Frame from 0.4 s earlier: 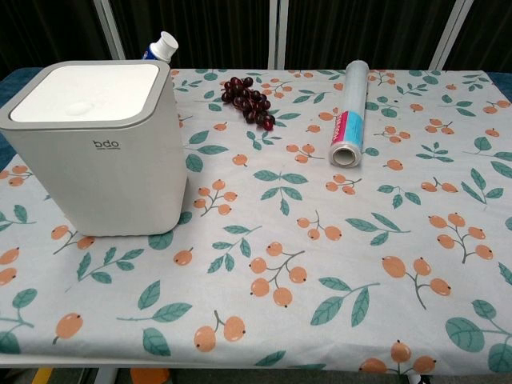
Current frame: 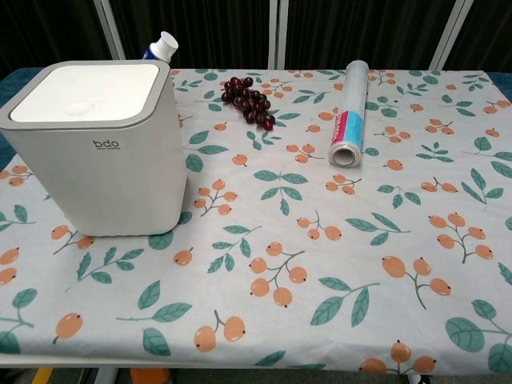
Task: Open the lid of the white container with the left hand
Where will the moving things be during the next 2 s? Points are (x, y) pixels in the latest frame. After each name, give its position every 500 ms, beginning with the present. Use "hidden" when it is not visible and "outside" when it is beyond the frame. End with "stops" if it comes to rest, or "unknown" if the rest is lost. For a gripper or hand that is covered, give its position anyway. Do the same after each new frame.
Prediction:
white container with hinged lid: (101, 144) (101, 144) (103, 144) (100, 138) (102, 126)

